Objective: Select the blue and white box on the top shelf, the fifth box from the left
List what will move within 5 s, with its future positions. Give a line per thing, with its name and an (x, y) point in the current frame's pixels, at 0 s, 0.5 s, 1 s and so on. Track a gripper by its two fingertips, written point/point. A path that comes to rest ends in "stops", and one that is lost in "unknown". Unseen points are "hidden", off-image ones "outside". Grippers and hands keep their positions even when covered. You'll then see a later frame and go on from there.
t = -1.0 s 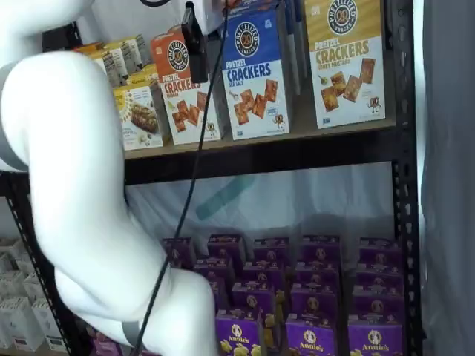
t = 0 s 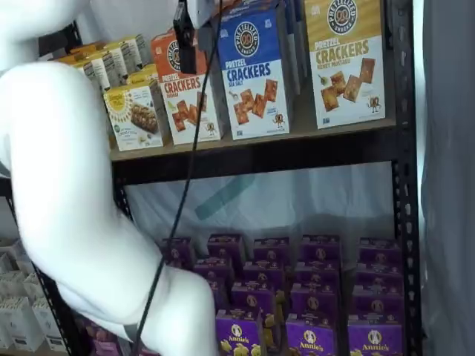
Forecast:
white gripper with black fingers: (189, 73)/(209, 57) (188, 50)/(208, 39) (196, 37)/(215, 28) (206, 33)/(224, 25) (216, 32)/(232, 25) (224, 35)/(239, 27) (231, 43)/(245, 34) (235, 51)/(249, 42) (236, 54)/(247, 46) stops

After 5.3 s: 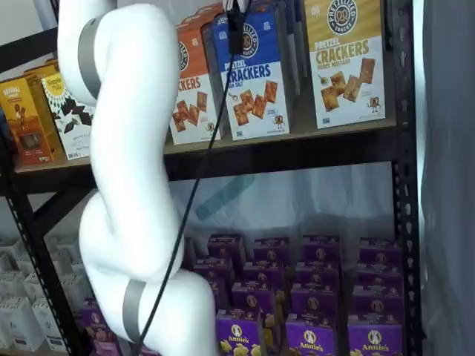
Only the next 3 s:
blue and white pretzel crackers box: (254, 75) (248, 76) (241, 82) (234, 96) (233, 113) (233, 130) (233, 138)
white gripper with black fingers: (236, 53)/(244, 47) (231, 54)/(240, 47) (222, 58)/(232, 51) (214, 71)/(224, 63) (212, 89)/(223, 80) (213, 105)/(223, 95) (213, 113)/(223, 102)

